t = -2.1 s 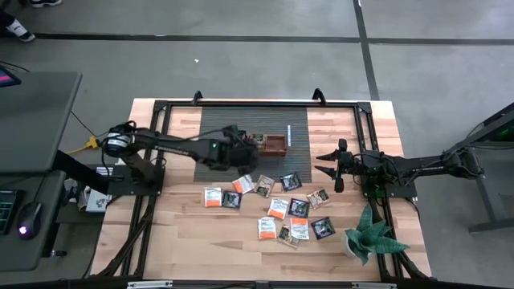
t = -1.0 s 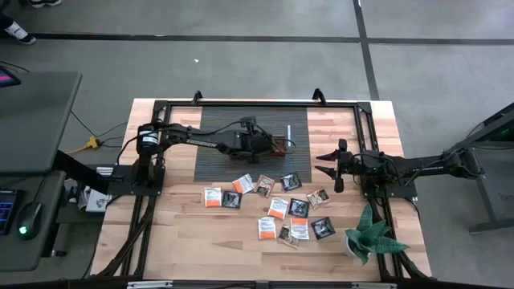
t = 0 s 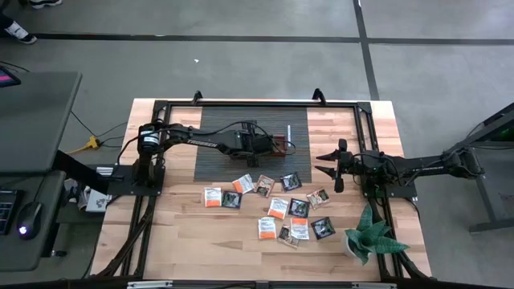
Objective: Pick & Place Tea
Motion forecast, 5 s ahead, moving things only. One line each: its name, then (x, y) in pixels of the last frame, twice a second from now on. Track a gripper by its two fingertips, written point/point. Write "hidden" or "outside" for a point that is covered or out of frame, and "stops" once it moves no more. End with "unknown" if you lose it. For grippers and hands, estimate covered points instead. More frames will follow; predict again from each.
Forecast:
robot's left gripper: (258, 139)/(258, 139) (256, 132)/(257, 138) (262, 150)/(262, 156) (261, 182)/(259, 188) (261, 188)/(259, 195) (260, 188)/(258, 194) (262, 190)/(260, 197) (264, 188)/(263, 195) (264, 191)/(263, 197) (262, 198)/(262, 198) (260, 191)/(260, 191)

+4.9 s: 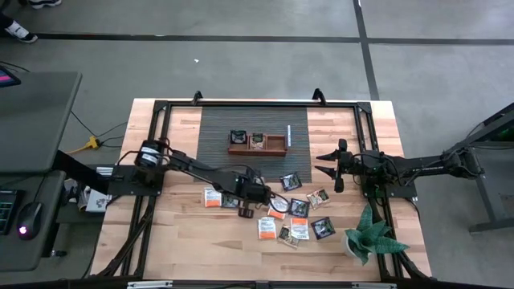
robot's left gripper: (258, 194)/(258, 194) (261, 183)/(261, 183) (266, 182)/(266, 182) (266, 183)/(266, 183) (268, 174)/(268, 174) (271, 166)/(271, 166) (273, 166)/(273, 166) (274, 165)/(274, 165) (274, 164)/(274, 164) (273, 165)/(273, 165) (271, 161)/(271, 161)
robot's right gripper: (315, 167)/(316, 158) (315, 166)/(316, 159) (315, 164)/(317, 156) (316, 161)/(318, 153) (315, 163)/(317, 155) (317, 154)/(318, 150) (317, 147)/(318, 147) (307, 161)/(309, 162) (286, 173)/(288, 166) (280, 170)/(282, 161) (281, 166)/(286, 162)

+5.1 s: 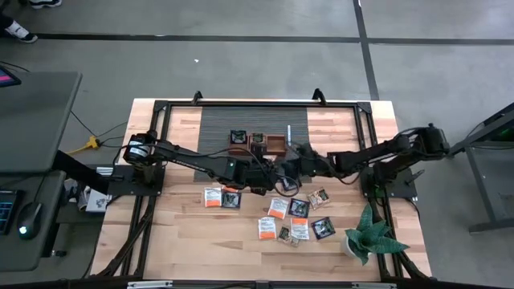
brown tea packet: (271, 165) (271, 165) (271, 163) (272, 162) (272, 161) (273, 162) (276, 168) (280, 176) hidden hidden hidden
robot's left gripper: (271, 161)/(271, 161) (271, 161)/(271, 161) (273, 160)/(273, 160) (275, 160)/(275, 160) (276, 160)/(276, 160) (276, 167)/(276, 167) (260, 163)/(261, 171) (264, 171)/(262, 180) (271, 172)/(270, 180) (278, 170)/(278, 178) (282, 173)/(281, 181)
robot's right gripper: (280, 165)/(286, 162) (275, 155)/(279, 157) (275, 154)/(279, 157) (274, 151)/(278, 154) (276, 151)/(277, 152) (277, 153)/(277, 153) (277, 158)/(277, 158) (281, 168)/(281, 168) (285, 164)/(285, 164) (284, 168)/(284, 168) (283, 168)/(283, 168)

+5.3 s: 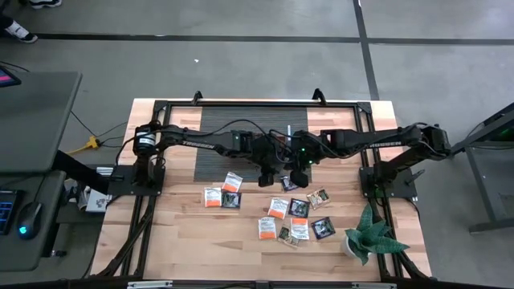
brown tea packet: hidden hidden hidden (288, 154) (286, 118) (282, 101) (280, 99) (279, 98) (279, 99) (279, 101) (277, 107)
robot's left gripper: (279, 163)/(279, 172) (283, 168)/(283, 175) (281, 174)/(281, 174) (279, 164)/(279, 164) (282, 120)/(282, 120) (280, 104)/(280, 104) (280, 105)/(280, 105) (280, 104)/(280, 104) (279, 104)/(279, 105) (278, 106)/(278, 111) (245, 78)/(245, 87)
robot's right gripper: (283, 169)/(283, 169) (282, 169)/(282, 169) (281, 166)/(281, 165) (292, 164)/(294, 156) (295, 139)/(299, 132) (297, 111)/(301, 105) (286, 108)/(290, 102) (287, 105)/(291, 99) (288, 103)/(289, 102) (289, 103)/(289, 103) (286, 114)/(286, 114)

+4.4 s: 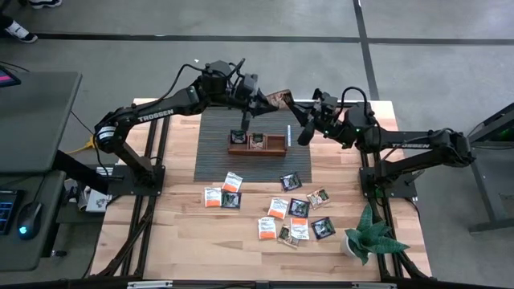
brown tea packet: (279, 100) (279, 106) (271, 112) (266, 122) (260, 133) (258, 138) (257, 138) (257, 138) hidden hidden hidden
robot's left gripper: (279, 106)/(278, 109) (256, 85)/(256, 94) (230, 89)/(229, 97) (225, 116)/(223, 123) (221, 131)/(219, 136) stops
robot's right gripper: (289, 103)/(289, 103) (287, 108)/(287, 108) (278, 114)/(278, 114) (258, 124)/(258, 124) (260, 135)/(260, 135) (259, 138)/(259, 138) (259, 142)/(259, 142) (260, 138)/(260, 138) (258, 139)/(260, 134) (251, 135)/(255, 126) (258, 138)/(263, 130)

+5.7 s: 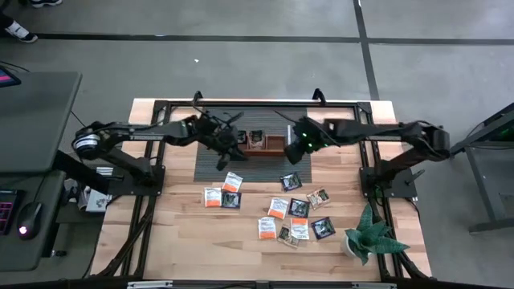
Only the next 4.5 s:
robot's left gripper: (249, 160)/(249, 160) (273, 168)/(273, 168) (282, 181)/(282, 181) (287, 180)/(287, 180) (284, 184)/(284, 184) (283, 185)/(283, 185) (283, 185)/(283, 185) (282, 186)/(282, 186) (280, 184)/(280, 186) (281, 155)/(282, 159)
robot's right gripper: (288, 151)/(293, 148) (296, 162)/(300, 159) (302, 168)/(307, 166) (300, 171)/(305, 169) (300, 175)/(305, 175) (298, 177)/(304, 176) (292, 179)/(298, 177) (293, 179)/(294, 179) stops

